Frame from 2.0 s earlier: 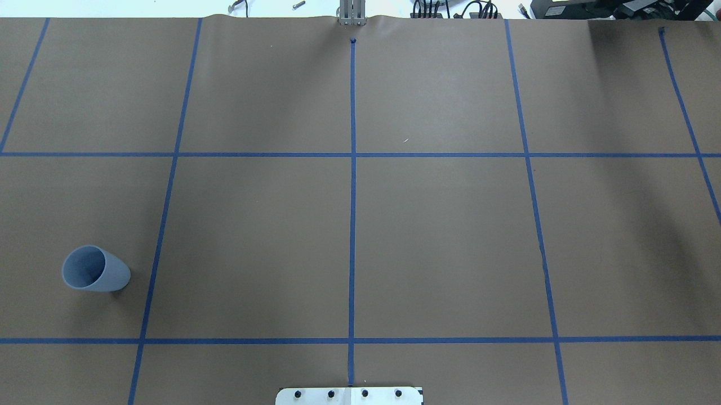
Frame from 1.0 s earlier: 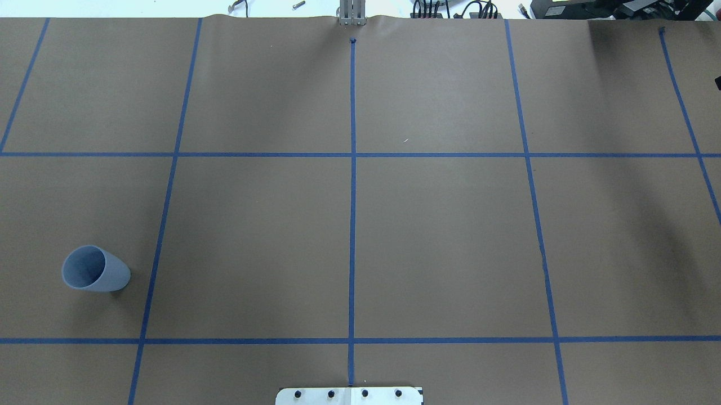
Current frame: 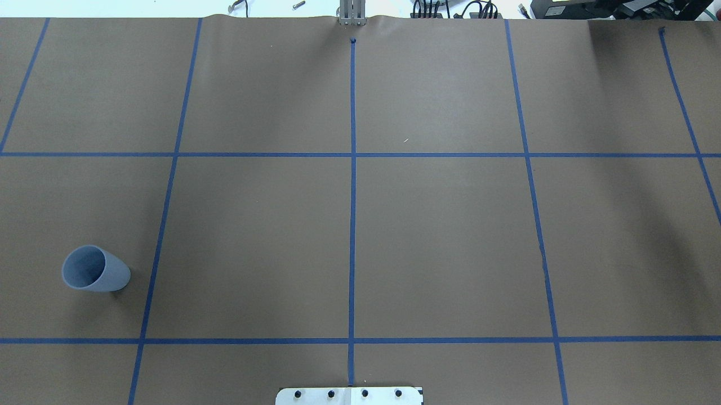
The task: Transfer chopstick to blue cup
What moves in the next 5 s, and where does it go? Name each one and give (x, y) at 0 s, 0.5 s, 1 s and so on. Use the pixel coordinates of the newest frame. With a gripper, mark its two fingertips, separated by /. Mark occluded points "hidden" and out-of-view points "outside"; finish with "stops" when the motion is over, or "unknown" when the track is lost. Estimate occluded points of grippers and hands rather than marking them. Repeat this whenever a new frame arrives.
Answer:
blue cup: (96, 269) (96, 269) (96, 269) (96, 269) (96, 269) (96, 269) (100, 269) (139, 252) (212, 207) (298, 148) (345, 145)
robot's left gripper: outside outside/(8, 115) (4, 178)/(48, 180) (28, 234)/(76, 233) (26, 254)/(74, 254) (38, 264)/(83, 266) (59, 269)/(84, 271) (108, 267)/(109, 267) (191, 210)/(193, 209) (277, 156)/(279, 156) (328, 155)/(330, 154)
robot's right gripper: (719, 91)/outside (717, 91)/outside (693, 101)/outside (683, 104)/outside (679, 107)/(718, 100) stops

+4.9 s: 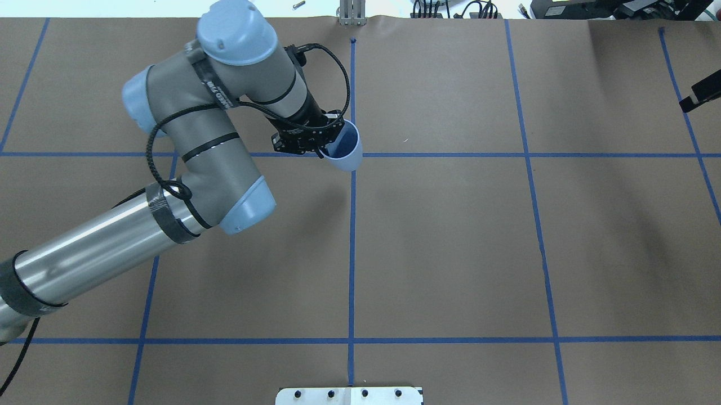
blue cup: (342, 145) (361, 142) (358, 146) (355, 153) stops
robot's left gripper: (325, 154)/(327, 154) (345, 149)/(347, 148) (336, 148)/(338, 148) (335, 158)/(337, 158) (322, 151)/(352, 144) (247, 145)/(293, 142) (203, 153)/(251, 152) (203, 158)/(251, 157) stops
robot's right gripper: (677, 108)/(716, 101) (676, 105)/(715, 98) (673, 105)/(712, 98) (671, 104)/(710, 97) (668, 99)/(708, 92) outside outside outside outside outside outside

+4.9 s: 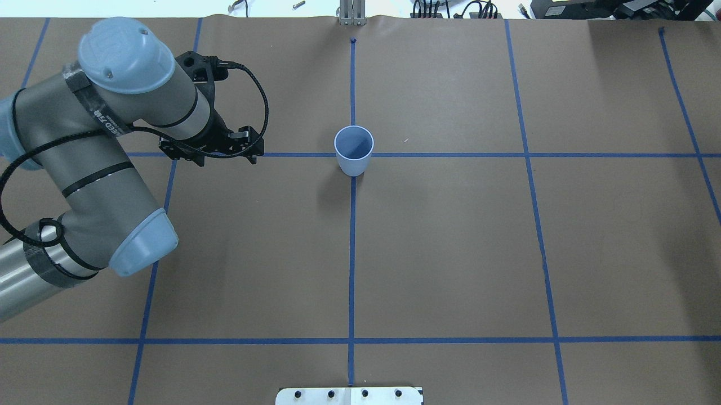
pink chopstick: hidden hidden hidden hidden hidden hidden hidden hidden (719, 119) (643, 105) (498, 102)
robot's left gripper: (204, 161)/(251, 159) (205, 162)/(253, 159) (205, 162)/(253, 159) (206, 162)/(253, 158) (208, 164)/(255, 159) (208, 165)/(255, 161) (208, 165)/(255, 161) (209, 166)/(255, 161) (210, 165)/(256, 161) (209, 163)/(255, 159) (186, 146)/(231, 146)
robot's right gripper: outside outside outside outside outside outside outside outside outside (679, 92)/(685, 95) (498, 102)/(504, 105)

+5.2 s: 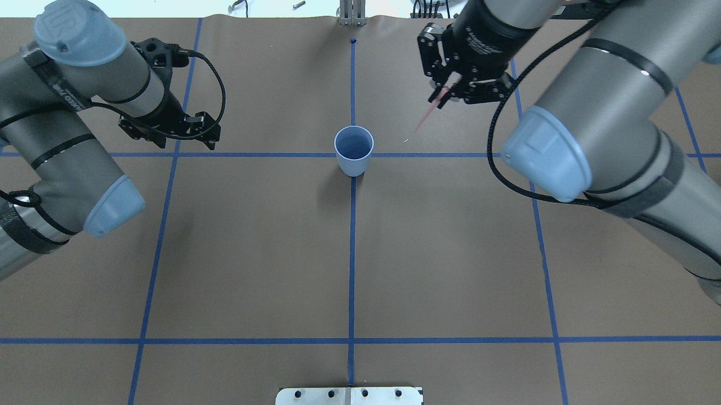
pink chopstick: (434, 106) (408, 104) (381, 102) (366, 113) (362, 138) (359, 159) stops
robot's left gripper: (167, 144)/(212, 146) (153, 146)/(197, 148) (153, 147)/(196, 149) (154, 147)/(197, 149) (154, 147)/(197, 149) (152, 140)/(196, 142) (140, 130)/(184, 130) (92, 124)/(136, 126) (56, 107)/(101, 116) (8, 87)/(54, 102) (10, 82)/(56, 97)
robot's right gripper: (436, 100)/(442, 103) (371, 94)/(376, 98) (368, 92)/(373, 96) (365, 100)/(371, 104) (357, 92)/(390, 115) (463, 83)/(507, 109) (604, 98)/(649, 110) (711, 121)/outside outside (720, 121)/outside (720, 113)/outside

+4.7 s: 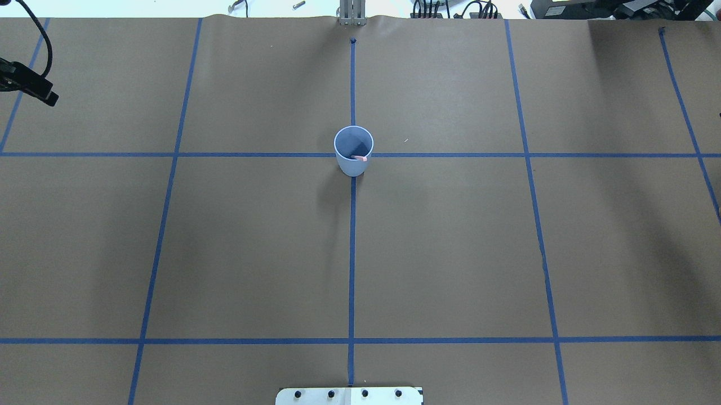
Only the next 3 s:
robot's left gripper: (5, 86)/(52, 101) (11, 78)/(57, 94) outside/(43, 98) outside/(32, 90) stops
robot's right gripper: (718, 120)/outside outside outside outside outside stops

